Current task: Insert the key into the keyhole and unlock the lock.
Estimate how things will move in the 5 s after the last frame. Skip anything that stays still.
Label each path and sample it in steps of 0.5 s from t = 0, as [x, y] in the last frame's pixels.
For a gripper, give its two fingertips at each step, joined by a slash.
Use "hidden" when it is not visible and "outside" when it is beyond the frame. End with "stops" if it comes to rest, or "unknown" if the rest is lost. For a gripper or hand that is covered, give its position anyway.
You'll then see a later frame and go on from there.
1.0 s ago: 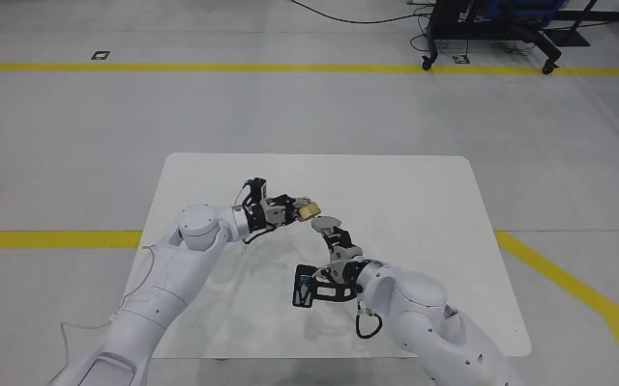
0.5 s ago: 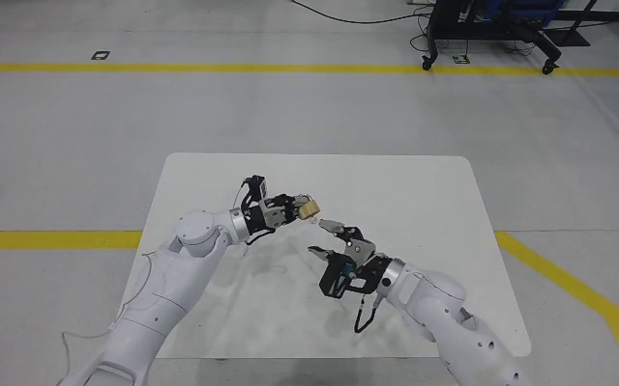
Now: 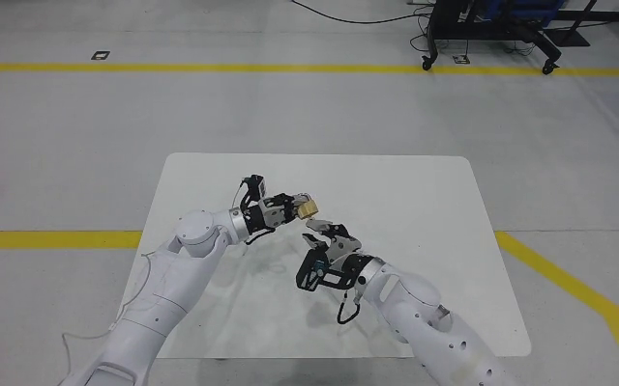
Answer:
robot's right gripper: [304, 234]/[313, 215] [309, 220]/[309, 219] [306, 229]/[314, 213] [312, 217]/[312, 217] [311, 223]/[317, 212] [309, 223]/[316, 210] [310, 216]/[311, 216] [323, 214]/[324, 213] [310, 231]/[323, 210] [304, 229]/[316, 211] [312, 217]/[313, 216]

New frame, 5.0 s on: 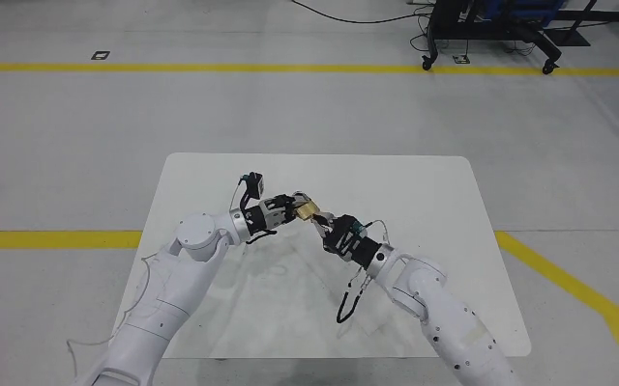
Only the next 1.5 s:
brass padlock: [306, 207] [309, 207] [317, 225] [326, 244]
small metal key: [312, 219] [320, 215] [327, 235] [334, 255]
robot's left gripper: [311, 197]/[311, 197] [310, 197]/[310, 196] [319, 218]/[319, 217] [321, 254]/[335, 242]
robot's right gripper: [312, 217]/[313, 216] [319, 215]/[322, 211] [370, 230]/[408, 189] [375, 232]/[414, 189]

